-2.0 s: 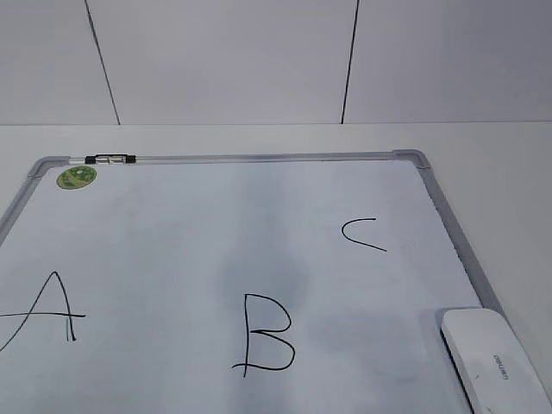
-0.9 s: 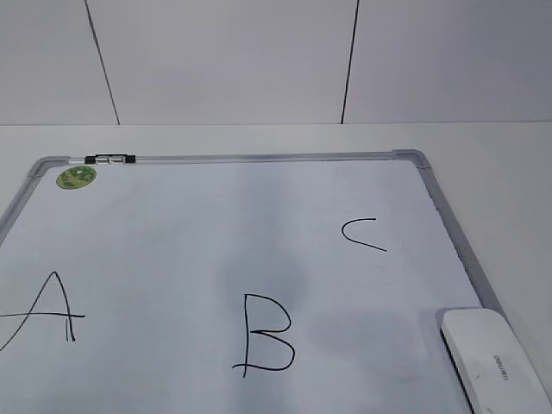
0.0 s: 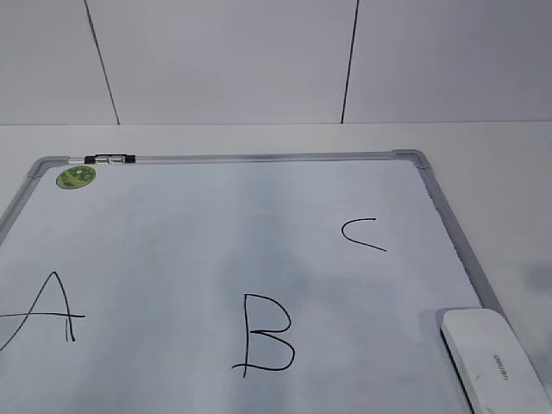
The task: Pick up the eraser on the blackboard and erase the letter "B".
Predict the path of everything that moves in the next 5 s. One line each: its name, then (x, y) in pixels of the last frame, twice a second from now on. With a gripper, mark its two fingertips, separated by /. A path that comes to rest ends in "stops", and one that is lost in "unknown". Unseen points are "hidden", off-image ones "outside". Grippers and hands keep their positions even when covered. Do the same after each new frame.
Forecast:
robot's left gripper: outside outside outside outside outside outside/(1, 198) outside/(15, 211) (5, 225)/(24, 226) (7, 225)/(26, 226) (13, 234)/(31, 235) (25, 235)/(26, 235)
robot's right gripper: outside outside outside outside (475, 307)/(501, 300) (479, 304)/(505, 296) (487, 297)/(512, 290) stops

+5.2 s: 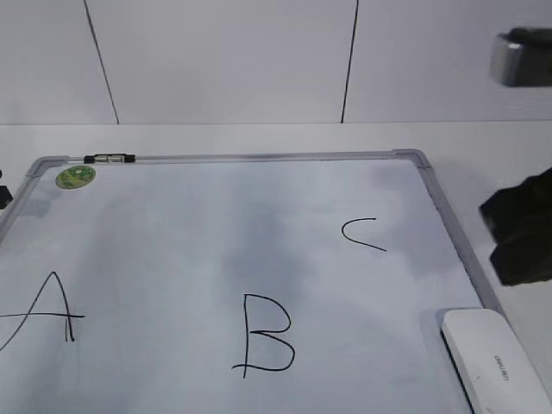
robot's right gripper: (495, 283)/(523, 277) outside outside (515, 362)/outside (510, 346)/outside (513, 318)/outside (535, 351)/outside (518, 356)/outside (481, 371)/outside (469, 393)/(531, 383) (460, 384)/(521, 374)

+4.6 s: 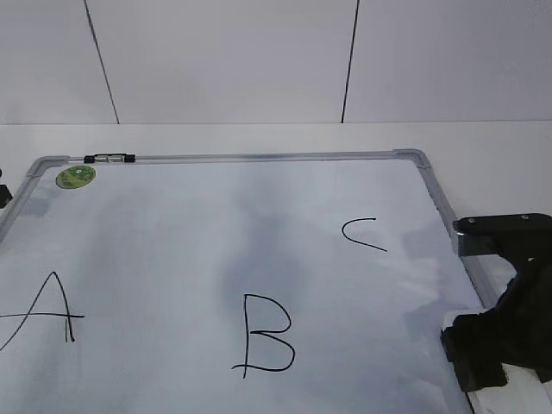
white board eraser: (498, 367) (498, 369) (498, 371) (498, 371) (493, 353) (445, 311) (347, 299) (255, 311) (226, 333) stops
robot's right gripper: (465, 390)/(526, 380) (459, 384)/(519, 375) (457, 391)/(513, 382) (458, 391)/(513, 383) (454, 371)/(510, 363) (407, 314)/(461, 309) (315, 312)/(363, 294) (224, 324)/(270, 297) (195, 359)/(239, 326) (206, 363)/(246, 327) (212, 359)/(251, 323)

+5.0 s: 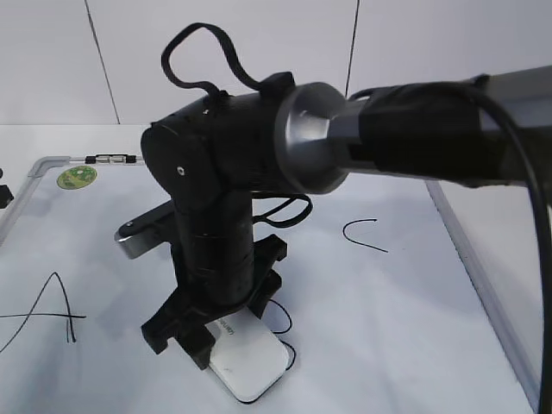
white board eraser: (229, 329) (267, 294) (281, 282) (291, 276) (323, 272) (309, 297) (264, 342) (229, 375) (237, 365) (241, 352) (241, 333)
robot's right gripper: (212, 359)/(251, 323) (248, 318)/(286, 291) (266, 302)/(303, 279) (271, 288)/(306, 265) (300, 265)/(336, 239) (258, 313)/(293, 274) (203, 404)/(236, 352) (209, 410)/(243, 360) (209, 397)/(247, 354) (255, 371)/(293, 336) (315, 330)/(352, 305)

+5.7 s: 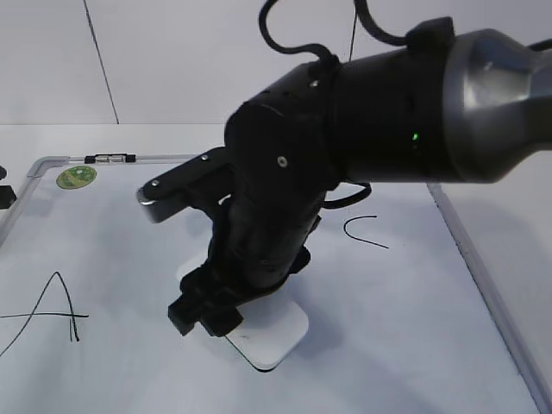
white board eraser: (241, 308) (222, 321) (221, 322) (249, 299) (289, 286) (328, 275) (367, 248) (393, 241) (418, 235) (434, 233) (433, 237)
robot's right gripper: (214, 316)/(254, 280) (188, 341)/(228, 306) (190, 341)/(229, 308) (229, 307)/(267, 284) (263, 302)/(300, 281) (302, 300)/(340, 278) (352, 237)/(396, 222) (424, 199)/(469, 192) (413, 214)/(455, 207) (407, 236)/(447, 230) (407, 237)/(447, 231)

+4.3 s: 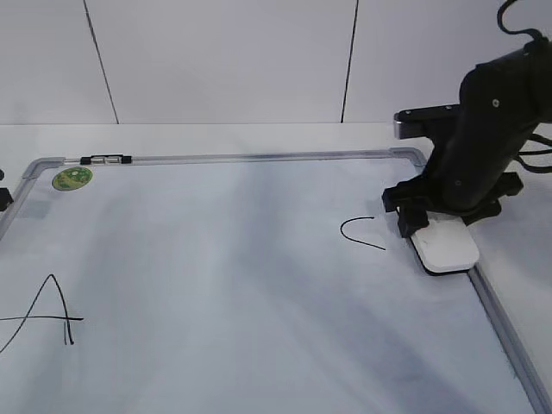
robot's right gripper: (408, 227)/(449, 221) (406, 238)/(447, 232) (407, 237)/(447, 231) (404, 239)/(449, 233) (404, 239)/(449, 233) (404, 239)/(449, 233) (405, 246)/(454, 242) (410, 245)/(456, 239) (412, 247)/(462, 243) (417, 243)/(470, 240) (421, 257)/(476, 255)

